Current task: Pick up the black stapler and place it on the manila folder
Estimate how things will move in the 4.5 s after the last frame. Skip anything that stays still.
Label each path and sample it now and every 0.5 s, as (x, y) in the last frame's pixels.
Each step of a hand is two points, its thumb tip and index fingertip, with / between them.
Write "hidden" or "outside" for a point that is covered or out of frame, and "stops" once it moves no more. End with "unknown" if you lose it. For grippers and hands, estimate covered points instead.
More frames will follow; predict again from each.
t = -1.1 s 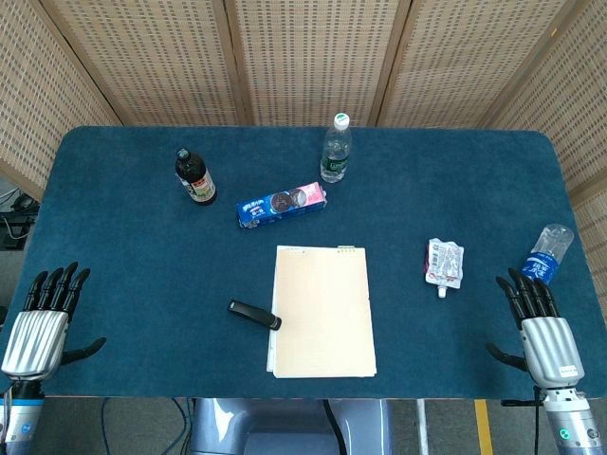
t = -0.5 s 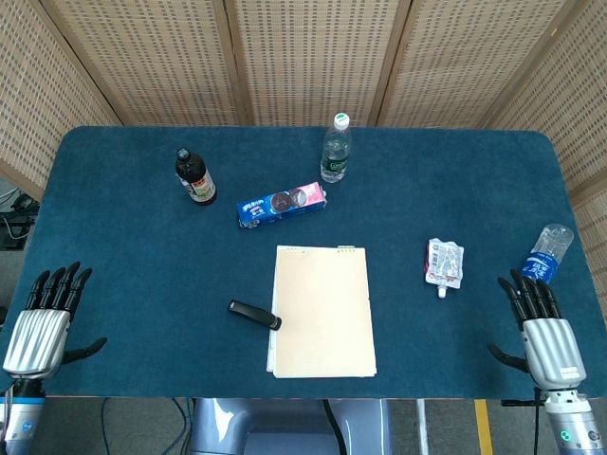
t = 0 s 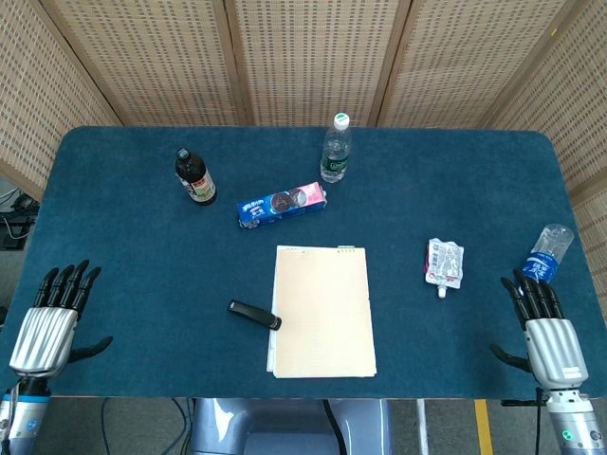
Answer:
black stapler: (254, 315) (254, 315) (254, 315) (254, 315) (256, 314) (267, 308) (296, 305) (307, 312) stops
left robot hand: (112, 337)/(100, 268) (156, 316)/(166, 253) (202, 315)/(213, 277) (232, 319)/(246, 289) (249, 322)/(262, 295) (262, 318)/(276, 293) (292, 315)/(308, 286) (305, 322)/(324, 293) (305, 321)/(330, 284) (259, 312)/(281, 257)
right robot hand: (491, 346)/(502, 279) (488, 346)/(496, 283) (491, 343)/(497, 287) (496, 340)/(504, 284) (498, 339)/(509, 283) (502, 337)/(514, 281) (505, 336)/(520, 280) stops

